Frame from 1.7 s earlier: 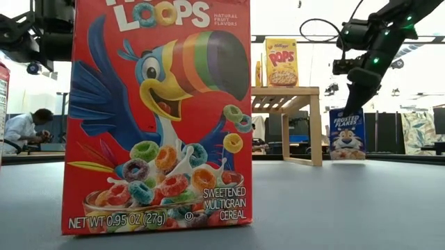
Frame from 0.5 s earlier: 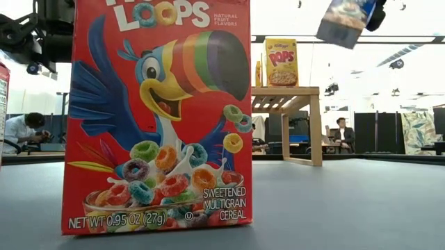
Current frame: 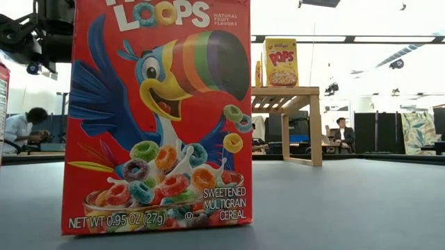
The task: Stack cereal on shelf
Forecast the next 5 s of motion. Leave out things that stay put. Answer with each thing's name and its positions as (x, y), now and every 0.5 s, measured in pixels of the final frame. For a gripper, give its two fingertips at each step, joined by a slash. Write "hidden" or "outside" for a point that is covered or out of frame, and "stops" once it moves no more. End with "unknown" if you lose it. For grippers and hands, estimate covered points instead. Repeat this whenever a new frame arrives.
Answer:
blue Frosted Flakes box: (323, 0) (265, 0) hidden hidden hidden hidden hidden hidden hidden hidden hidden
robot's right gripper: outside outside (223, 8)/(222, 14) (218, 34)/(218, 40) (217, 44)/(217, 48) (217, 51)/(217, 55) (218, 52)/(218, 56) (219, 54)/(219, 58) (219, 55)/(220, 60) (224, 36)/(225, 42) outside

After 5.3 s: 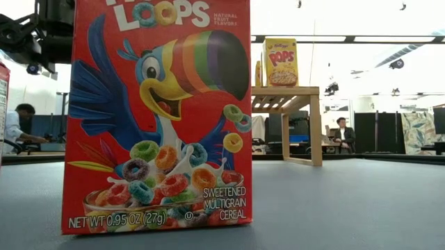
blue Frosted Flakes box: hidden hidden hidden hidden hidden hidden hidden hidden hidden (325, 26) (268, 30)
robot's left gripper: (162, 59)/(163, 47) (163, 53)/(162, 39) (163, 34)/(159, 17) (185, 41)/(183, 24) (216, 38)/(217, 22) (215, 40)/(215, 25) (215, 41)/(215, 26) (214, 42)/(215, 28) (214, 42)/(215, 28) (205, 49)/(205, 35) (181, 51)/(181, 41)
robot's right gripper: outside outside outside outside outside outside outside outside outside outside outside/(261, 0)

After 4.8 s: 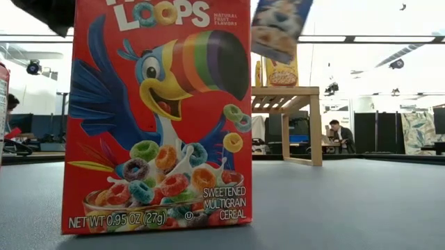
blue Frosted Flakes box: (280, 23) (248, 42) (231, 56) hidden hidden hidden hidden hidden hidden hidden hidden
robot's left gripper: (197, 44)/(197, 32) (166, 40)/(165, 27) (165, 39)/(164, 26) (171, 40)/(169, 27) (175, 40)/(174, 28) (175, 40)/(174, 28) (178, 39)/(175, 26) (201, 43)/(198, 31) (195, 43)/(192, 29) (194, 49)/(192, 34) (198, 89)/(197, 74)
robot's right gripper: outside (236, 1)/(235, 8) (237, 32)/(236, 36) (233, 37)/(233, 40) (233, 39)/(233, 43) (235, 35)/(235, 38) outside outside outside (352, 16)/(335, 29) (352, 17)/(336, 31)

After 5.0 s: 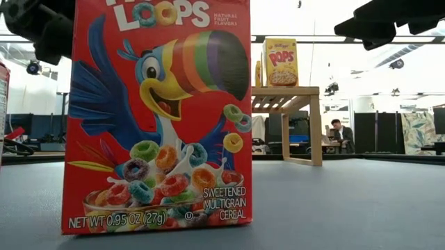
robot's left gripper: (198, 89)/(197, 74) (209, 115)/(214, 105) (228, 117)/(231, 108) (227, 116)/(229, 111) (218, 84)/(219, 76) (205, 68)/(204, 59) (170, 28)/(166, 19) (161, 21)/(161, 16) (175, 40)/(175, 35) (181, 62)/(181, 57) (186, 68)/(185, 64)
robot's right gripper: (352, 17)/(336, 31) (354, 24)/(338, 37) (354, 26)/(338, 39) (354, 26)/(338, 39) (354, 26)/(338, 39) (354, 28)/(338, 40) (354, 28)/(338, 40) (350, 32)/(336, 43) (345, 45)/(332, 52) (326, 49)/(318, 52) (323, 49)/(316, 53)

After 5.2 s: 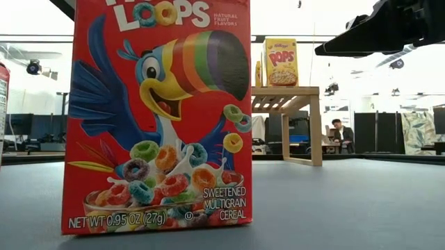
red Froot Loops box: (160, 108) (160, 108) (160, 108) (160, 108) (160, 108) (160, 108) (162, 105) (163, 88) (164, 64) (165, 40) (170, 33)
robot's left gripper: (185, 69)/(185, 65) (183, 68)/(183, 63) (164, 47)/(163, 41) (145, 19)/(140, 7) outside (121, 7)/outside (123, 5)/outside (125, 9)/outside (127, 8)/outside (129, 13)/outside (133, 11)/outside
robot's right gripper: (323, 49)/(316, 53) (324, 49)/(316, 53) (324, 50)/(316, 55) (332, 7)/(314, 25) outside/(254, 18) outside/(207, 53) (207, 91)/(198, 121) (196, 95)/(193, 113) (192, 50)/(191, 68) (186, 36)/(187, 52) (184, 26)/(189, 39)

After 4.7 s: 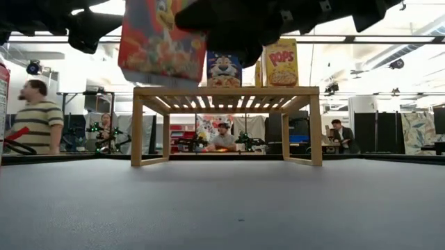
red Froot Loops box: (165, 30) (173, 35) (173, 33) (173, 32) (173, 33) (170, 37) (166, 46) (163, 56) (178, 68) (181, 71) (181, 72)
robot's left gripper: (130, 12)/outside (136, 11)/outside (145, 11)/outside (170, 19)/outside (181, 35)/(174, 19) (177, 24)/(172, 14) (161, 25)/(160, 18) (162, 52)/(161, 46) (179, 71)/(178, 66) (186, 72)/(185, 68) (181, 79)/(180, 73)
robot's right gripper: (184, 28)/(186, 43) (186, 38)/(193, 49) (184, 33)/(191, 44) (184, 35)/(191, 46) (185, 40)/(192, 49) (192, 27)/(199, 43) outside outside/(252, 11) outside/(255, 19) (271, 7)/(258, 28) (272, 11)/(259, 32)

